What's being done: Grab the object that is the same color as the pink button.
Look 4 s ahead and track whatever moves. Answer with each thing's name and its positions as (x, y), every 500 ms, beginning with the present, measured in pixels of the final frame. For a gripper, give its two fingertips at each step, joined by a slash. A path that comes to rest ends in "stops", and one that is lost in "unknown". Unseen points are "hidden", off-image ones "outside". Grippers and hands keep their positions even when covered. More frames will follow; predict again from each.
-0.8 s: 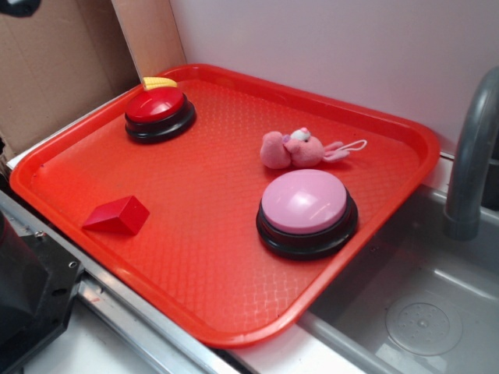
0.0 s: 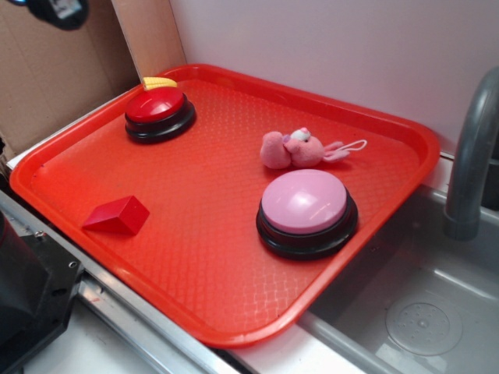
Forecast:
pink plush bunny: (299, 150) (299, 150) (299, 150) (299, 150) (301, 150) (296, 155) (292, 157) (231, 90) (153, 64)
robot's right gripper: (44, 8)/(82, 26) (173, 47)/(212, 67) (250, 99)/(290, 124) (277, 116)/(317, 138) (283, 125)/(321, 146) (293, 153)/(329, 175) (290, 158)/(316, 173) (237, 94)/(264, 105) (158, 74)/(185, 83)

